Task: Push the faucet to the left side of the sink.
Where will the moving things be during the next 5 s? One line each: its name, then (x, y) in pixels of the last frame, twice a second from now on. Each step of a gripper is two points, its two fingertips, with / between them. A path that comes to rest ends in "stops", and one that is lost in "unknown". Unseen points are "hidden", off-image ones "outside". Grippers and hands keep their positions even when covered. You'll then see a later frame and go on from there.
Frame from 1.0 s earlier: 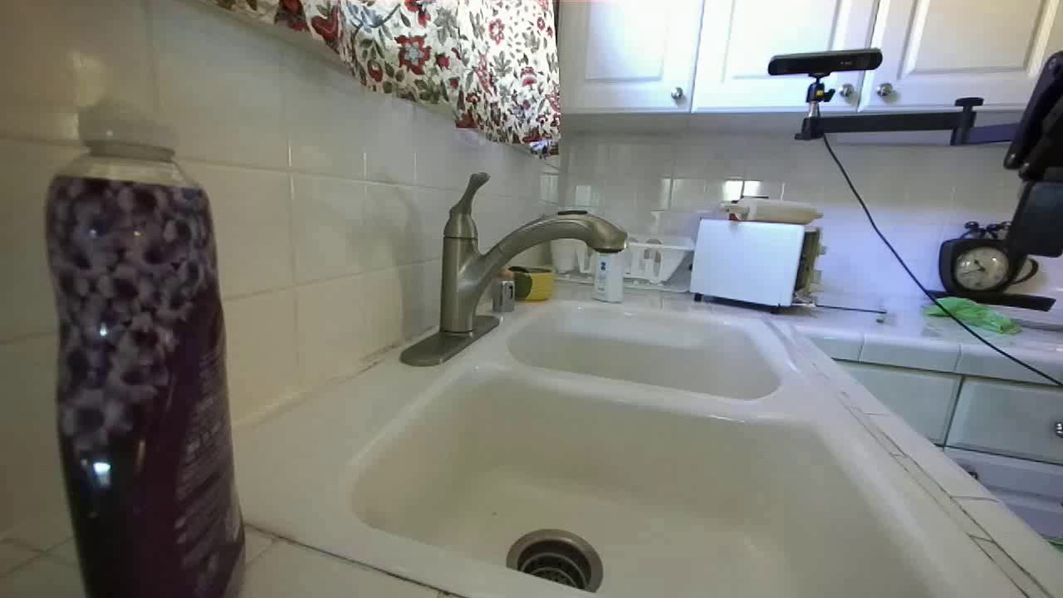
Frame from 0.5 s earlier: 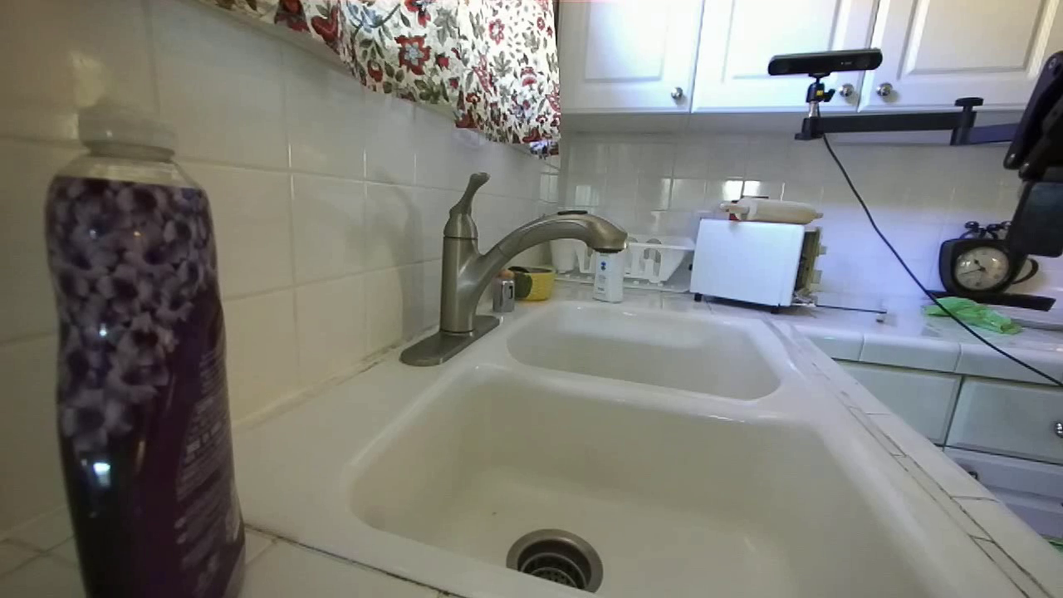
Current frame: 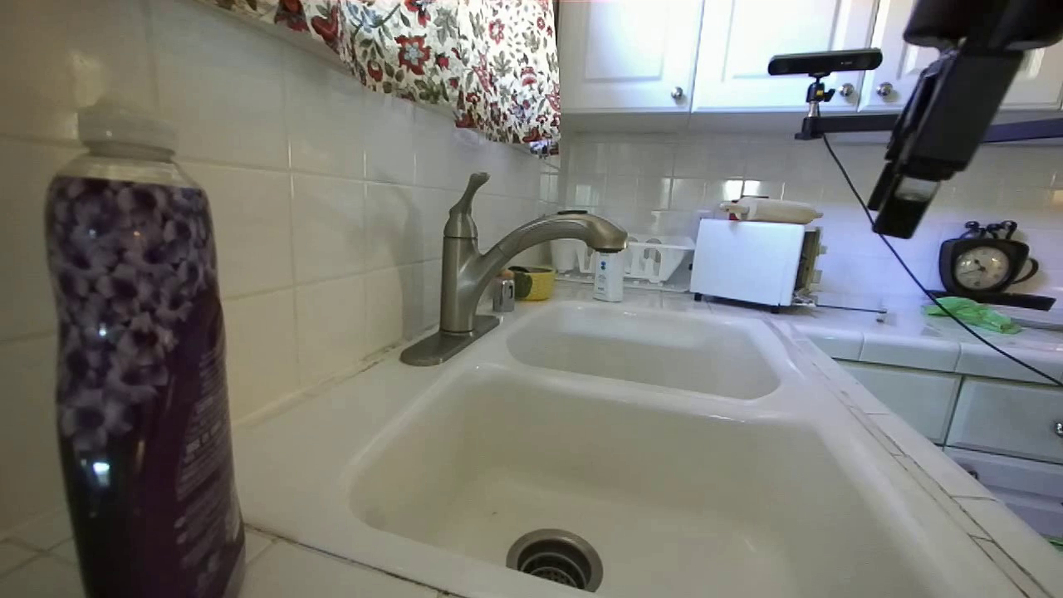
gripper: (883, 209)/(891, 231) (801, 199)/(784, 205) (760, 195)/(736, 196) (760, 197)/(737, 198) (721, 172)/(713, 180) (676, 193)/(674, 197) (653, 205)/(653, 205) (627, 214)/(627, 214) (615, 213)/(615, 213) (603, 218)/(603, 218) (594, 221)/(594, 221)

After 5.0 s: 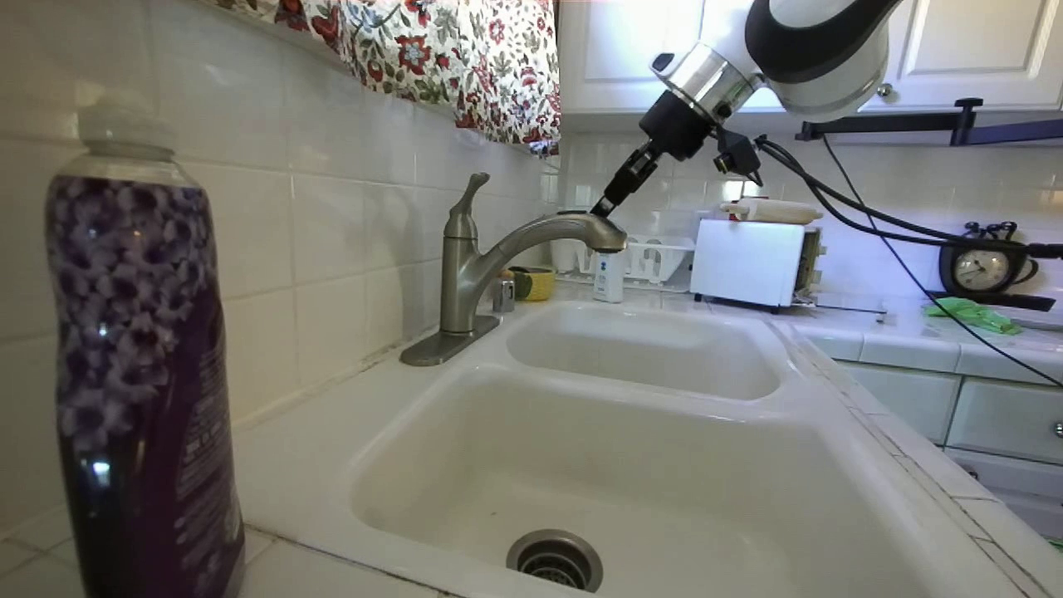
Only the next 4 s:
brushed metal faucet spout: (528, 249) (522, 249) (512, 251) (502, 252) (493, 253) stops
gripper: (594, 221)/(594, 221) (578, 220)/(578, 220) (566, 220)/(566, 220) (556, 220)/(556, 220) (532, 220)/(532, 220) (548, 230)/(547, 235) (671, 216)/(676, 232) (769, 155)/(768, 165) (783, 116)/(770, 121)

